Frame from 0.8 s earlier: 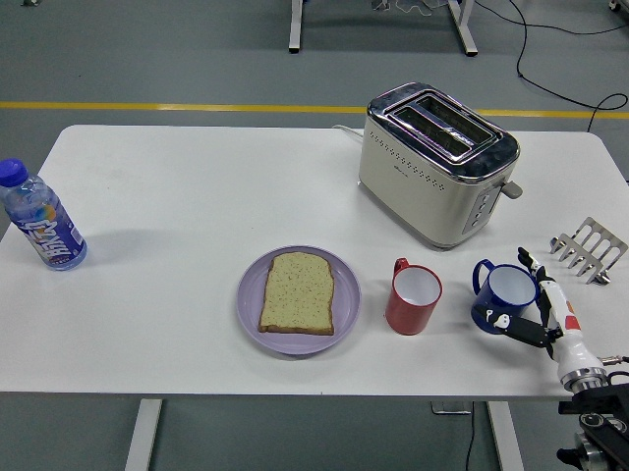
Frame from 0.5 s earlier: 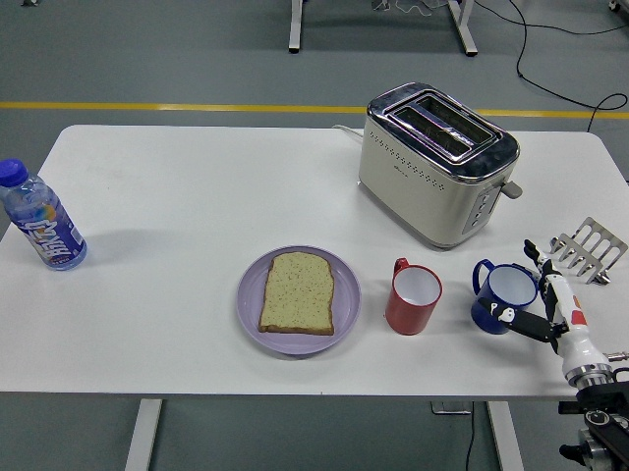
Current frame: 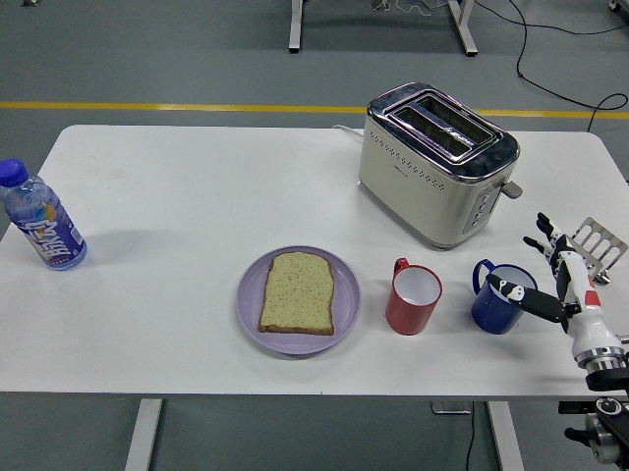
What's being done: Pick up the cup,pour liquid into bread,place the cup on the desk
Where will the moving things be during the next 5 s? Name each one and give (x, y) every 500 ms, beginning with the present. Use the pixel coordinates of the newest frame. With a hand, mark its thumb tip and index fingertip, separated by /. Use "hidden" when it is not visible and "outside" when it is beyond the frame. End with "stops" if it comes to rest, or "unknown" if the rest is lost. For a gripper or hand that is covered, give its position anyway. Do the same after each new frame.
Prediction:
five-fingered robot hand: (489, 278)/(541, 215) (498, 253)/(555, 188) (530, 227)/(591, 176) (564, 213)/(602, 179) (590, 205)/(610, 184) (599, 231)/(593, 197) (601, 240)/(585, 204) (603, 243)/(583, 209) (607, 248)/(591, 215) (617, 251)/(602, 218) (622, 250)/(610, 217)

